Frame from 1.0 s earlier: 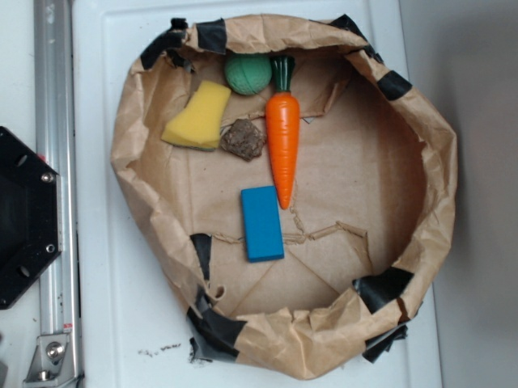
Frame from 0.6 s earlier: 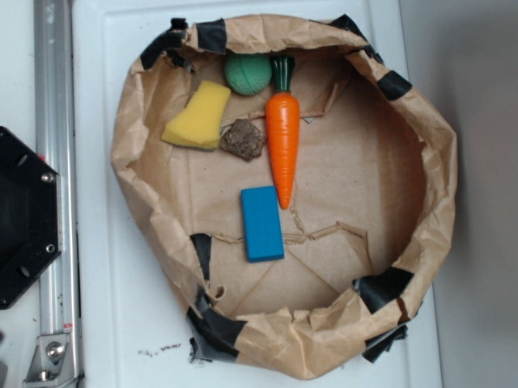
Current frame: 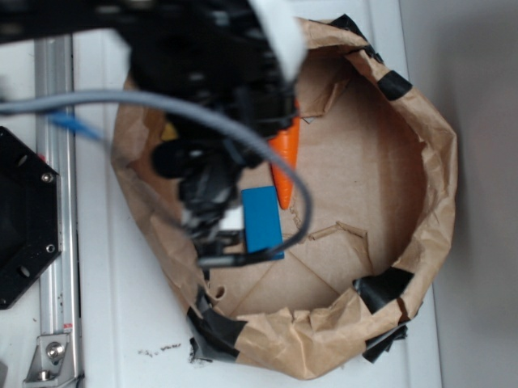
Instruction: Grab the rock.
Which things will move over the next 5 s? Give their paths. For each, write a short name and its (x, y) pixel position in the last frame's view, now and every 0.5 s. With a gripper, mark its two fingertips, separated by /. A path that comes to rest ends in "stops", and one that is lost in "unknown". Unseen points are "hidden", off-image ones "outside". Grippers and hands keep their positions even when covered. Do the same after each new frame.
brown rock: hidden hidden hidden hidden (243, 145) (236, 154) (238, 150) hidden hidden hidden hidden
orange toy carrot: (282, 131) (282, 131) (282, 131) (295, 131) (316, 132) (300, 133) (300, 133) (300, 133) (300, 133) (307, 135) (315, 140)
blue block: (262, 224) (262, 224) (262, 224) (271, 223) (286, 221) stops
black robot gripper: (198, 117)/(263, 125) (219, 123)/(283, 126) (215, 125)/(277, 135) (224, 129)/(280, 148) (244, 133)/(297, 154) (283, 143)/(339, 161) (328, 141)/(391, 154) (275, 135)/(336, 146) (222, 129)/(281, 139) (227, 139)/(283, 158) (227, 150)/(280, 175)

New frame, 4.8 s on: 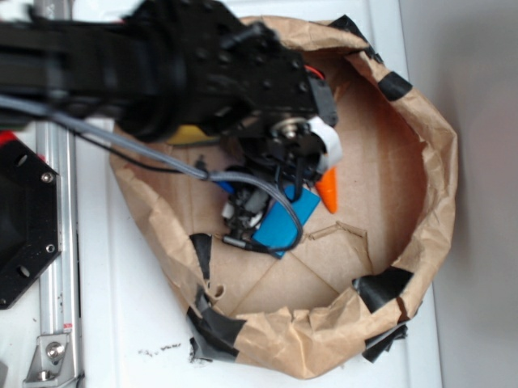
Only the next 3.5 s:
orange toy carrot: (314, 138) (315, 142) (311, 145) (307, 146) stops
black robot gripper: (232, 146)/(286, 170) (220, 156)/(272, 184) (206, 155)/(260, 182) (191, 148)/(245, 169) (185, 143)/(238, 160) (184, 143)/(236, 156) (193, 145)/(234, 155) (204, 143)/(240, 152)

